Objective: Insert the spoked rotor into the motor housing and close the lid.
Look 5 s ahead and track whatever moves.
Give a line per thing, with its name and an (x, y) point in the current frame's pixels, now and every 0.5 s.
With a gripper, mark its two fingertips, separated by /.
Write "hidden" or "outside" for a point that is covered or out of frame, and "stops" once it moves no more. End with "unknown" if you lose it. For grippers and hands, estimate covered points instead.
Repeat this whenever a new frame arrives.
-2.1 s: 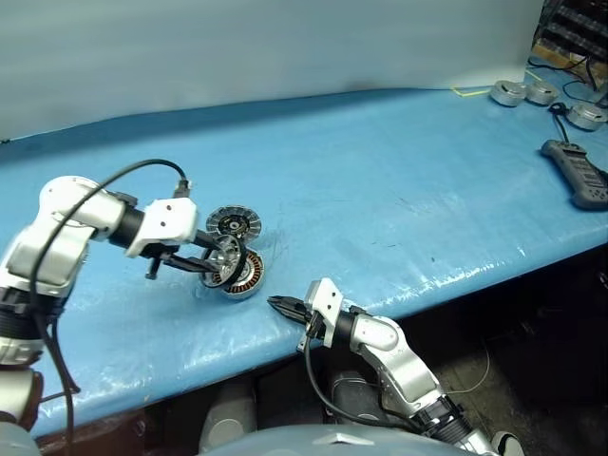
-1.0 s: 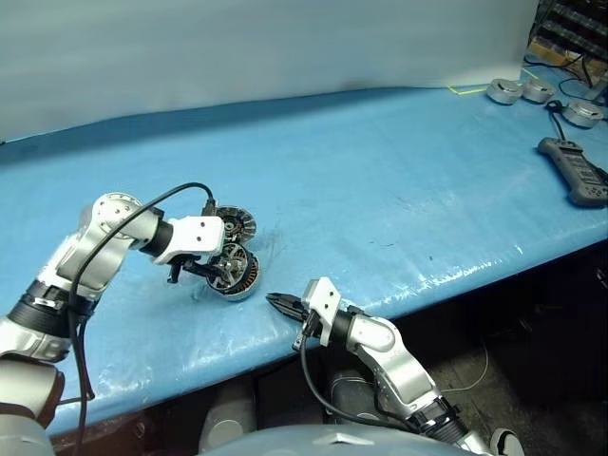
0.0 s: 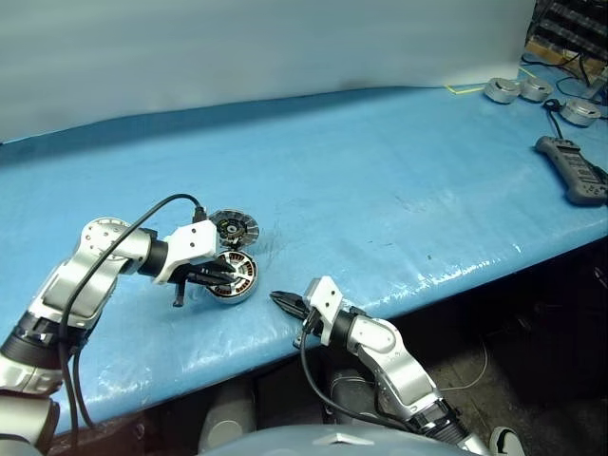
round metal motor lid: (232, 229) (234, 229) (236, 230) (237, 230) (233, 231) (230, 232) (228, 245) (230, 276) stops
left gripper: (236, 279)/(237, 270) (233, 270)/(234, 266) (233, 269)/(234, 265) (236, 266)/(235, 262) (235, 281)/(232, 278) (234, 295)/(230, 293) (230, 302)/(226, 300) (230, 304)/(226, 302) (222, 313)/(219, 311) (202, 294)/(199, 292) (205, 302)/(202, 300)
right gripper: (270, 295)/(272, 292) (270, 294)/(272, 290) (270, 293)/(272, 289) (271, 292)/(273, 288) (266, 246)/(268, 242) (261, 200)/(264, 196) (215, 233)/(217, 229) (216, 269)/(218, 265) (218, 267)/(219, 263) (222, 262)/(236, 244) (206, 301)/(229, 257)

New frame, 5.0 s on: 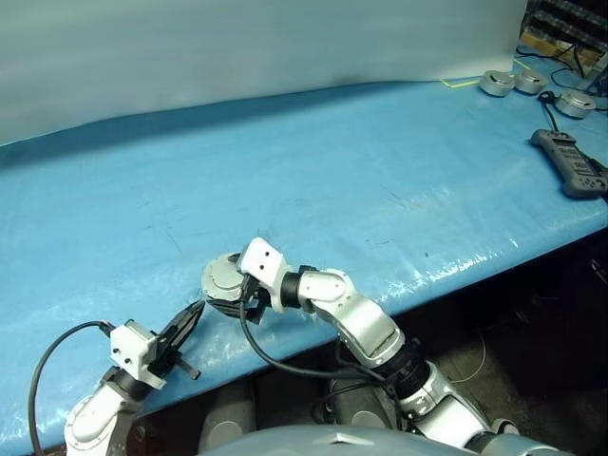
left gripper: (205, 302)/(202, 300) (214, 310)/(210, 308) (215, 309)/(211, 307) (216, 307)/(212, 305) (216, 306)/(213, 304) (178, 259)/(175, 257) (210, 255)/(207, 252) (213, 266)/(210, 262) stops
right gripper: (206, 301)/(229, 257) (213, 288)/(237, 252) (213, 289)/(235, 255) (211, 289)/(234, 255) (209, 287)/(233, 255) (211, 285)/(235, 253) (210, 285)/(234, 253) (211, 285)/(235, 253) (223, 285)/(249, 249) (236, 275)/(259, 256) (241, 273)/(257, 269)

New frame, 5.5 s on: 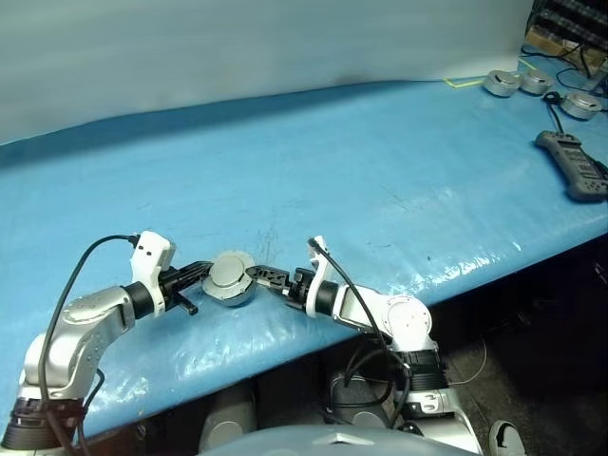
round metal motor lid: (229, 275) (228, 275) (229, 273) (243, 253) (239, 227) (229, 232) (218, 236) (208, 226) (199, 194) (203, 179) (195, 187)
round metal motor housing: (230, 278) (229, 278) (230, 277) (244, 257) (239, 231) (229, 236) (219, 239) (208, 229) (199, 199) (203, 184) (195, 192)
left gripper: (214, 265)/(211, 261) (212, 264)/(210, 261) (209, 257)/(211, 253) (213, 251)/(216, 241) (224, 243)/(223, 225) (223, 240)/(221, 220) (224, 239)/(226, 219) (213, 229)/(213, 210) (205, 200)/(204, 181) (209, 187)/(210, 166) (203, 203)/(206, 179)
right gripper: (245, 271)/(255, 282) (236, 266)/(246, 279) (245, 267)/(253, 278) (261, 247)/(266, 260) (257, 223)/(264, 238) (248, 226)/(254, 241) (239, 233)/(247, 248) (238, 254)/(252, 258) (252, 285)/(280, 255) (258, 276)/(290, 248) (257, 277)/(288, 250)

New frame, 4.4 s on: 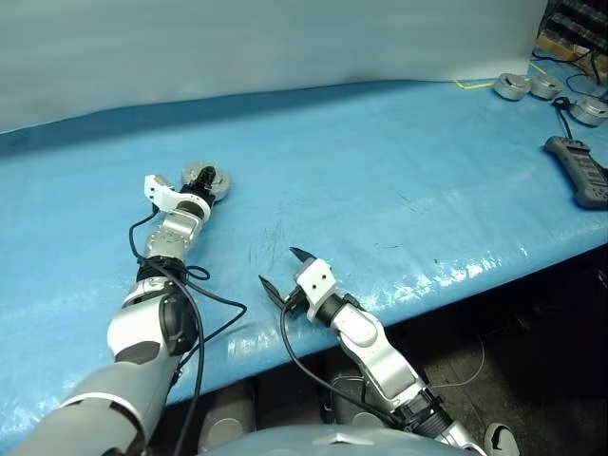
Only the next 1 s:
round metal motor lid: (205, 178) (196, 183) (192, 201)
round metal motor housing: (205, 182) (196, 188) (193, 206)
left gripper: (211, 186)/(211, 166) (203, 192)/(206, 165) (201, 247)/(207, 234)

